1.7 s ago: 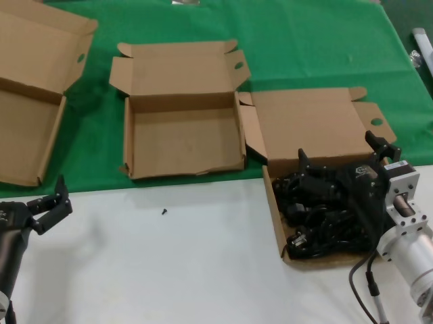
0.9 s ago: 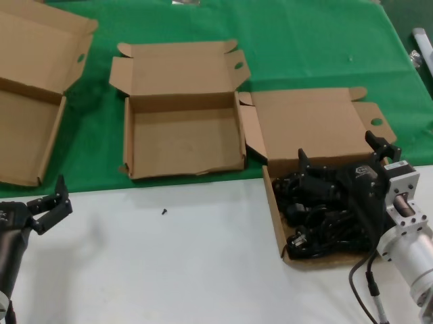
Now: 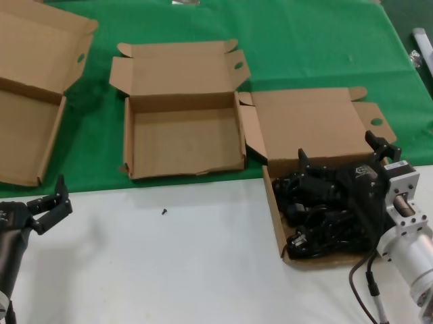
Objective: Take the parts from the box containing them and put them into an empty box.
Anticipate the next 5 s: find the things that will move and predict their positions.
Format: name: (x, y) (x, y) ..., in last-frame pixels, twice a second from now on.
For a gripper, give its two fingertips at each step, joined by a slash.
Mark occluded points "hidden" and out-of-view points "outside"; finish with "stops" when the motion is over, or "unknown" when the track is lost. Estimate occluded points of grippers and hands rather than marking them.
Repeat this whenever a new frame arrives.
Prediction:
bundled black power cord: (337, 220) (337, 220) (337, 220) (337, 220) (337, 220) (337, 220) (337, 220) (337, 218) (336, 211) (334, 203) (325, 190)
robot's left gripper: outside/(67, 175) outside/(65, 174) (2, 173)/(58, 170) (16, 169)/(46, 167) (27, 167)/(36, 166) stops
robot's right gripper: (304, 153)/(369, 135) (304, 152)/(369, 134) (298, 157)/(360, 128) (290, 171)/(329, 109) (335, 215)/(323, 143) (373, 223)/(338, 164) (378, 223)/(344, 168) (374, 220)/(345, 173) (361, 214)/(346, 188) (360, 204)/(353, 192) (353, 183)/(349, 174)

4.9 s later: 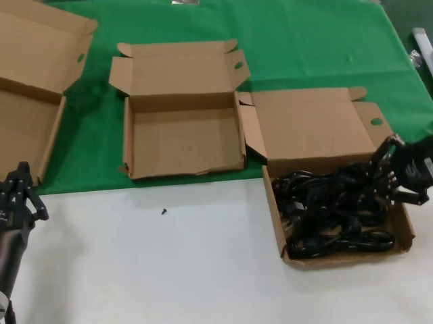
bundled black power cord: (333, 196) (294, 165) (256, 135) (225, 123) (198, 123) (184, 123) (188, 127) (189, 133) stops
robot's right gripper: (357, 190)/(353, 181) (323, 154)/(320, 145) (277, 128)/(275, 120) (218, 122)/(216, 114) (192, 120)/(190, 112) (197, 124)/(195, 117) (194, 130)/(189, 113) (190, 127)/(182, 95) (204, 124)/(197, 66) (205, 129)/(204, 63) (203, 134)/(219, 71)

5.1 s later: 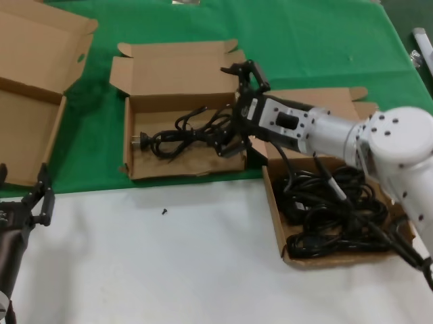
robot's left gripper: (19, 168)/(43, 167) (3, 173)/(57, 170) outside/(64, 173) outside/(67, 175) stops
robot's right gripper: (204, 135)/(224, 73) (218, 138)/(255, 85) (246, 142)/(297, 102) (286, 149)/(348, 125) (304, 152)/(369, 135) stops

